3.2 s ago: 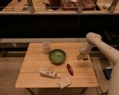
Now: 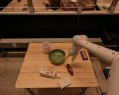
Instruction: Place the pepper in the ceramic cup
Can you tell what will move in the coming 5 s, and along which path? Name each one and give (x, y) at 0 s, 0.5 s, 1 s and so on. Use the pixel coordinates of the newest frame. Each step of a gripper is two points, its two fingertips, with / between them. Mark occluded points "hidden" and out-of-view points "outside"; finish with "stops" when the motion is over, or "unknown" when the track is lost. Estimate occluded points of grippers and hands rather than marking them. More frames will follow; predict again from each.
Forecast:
dark red pepper: (70, 70) (70, 70) (70, 70) (70, 70) (70, 70) (69, 68) (67, 65) (64, 62) (62, 59) (59, 56) (57, 53)
robot's right gripper: (72, 61)/(64, 59) (71, 62)/(62, 61) (77, 63)/(66, 63) (78, 65)/(67, 65) (77, 67)/(66, 67) (75, 68)/(64, 69) (74, 69)/(65, 70) (71, 70)/(68, 70) (70, 70)/(68, 70) (70, 68)/(67, 68) (68, 61)/(65, 61)

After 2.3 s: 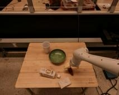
dark red pepper: (70, 70) (68, 67) (65, 64) (63, 61) (60, 58) (58, 55) (55, 52) (53, 49) (50, 46) (48, 43) (47, 42)
robot's right gripper: (76, 68)/(65, 69) (75, 69)/(64, 70) (72, 70)/(67, 70) (70, 70)/(68, 70) (70, 70)/(68, 70) (69, 65)/(67, 65) (65, 55)/(63, 55) (58, 46)/(56, 46) (52, 44)/(49, 44) (48, 43)/(46, 43) (48, 43)/(45, 43)

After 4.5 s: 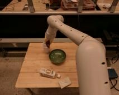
dark red pepper: (48, 43) (47, 42) (47, 42) (47, 42) (47, 42) (47, 41) (47, 41) (47, 41) stops
robot's right gripper: (48, 43)/(46, 43) (48, 43)/(45, 43) (44, 44)/(42, 44) (46, 44)/(43, 44) (47, 44)/(44, 44) (47, 44)/(44, 44) (48, 44)/(46, 44) (50, 43)/(47, 43) (48, 42)/(46, 42) stops

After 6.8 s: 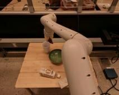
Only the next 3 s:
dark red pepper: (49, 39) (46, 40) (49, 39) (46, 39) (45, 39) (45, 38) (45, 41)
robot's right gripper: (50, 40)/(48, 41) (47, 40)/(45, 41) (51, 40)/(49, 41) (47, 39)/(45, 40) (46, 39)/(43, 40) (48, 37)/(40, 40) (49, 36)/(39, 40)

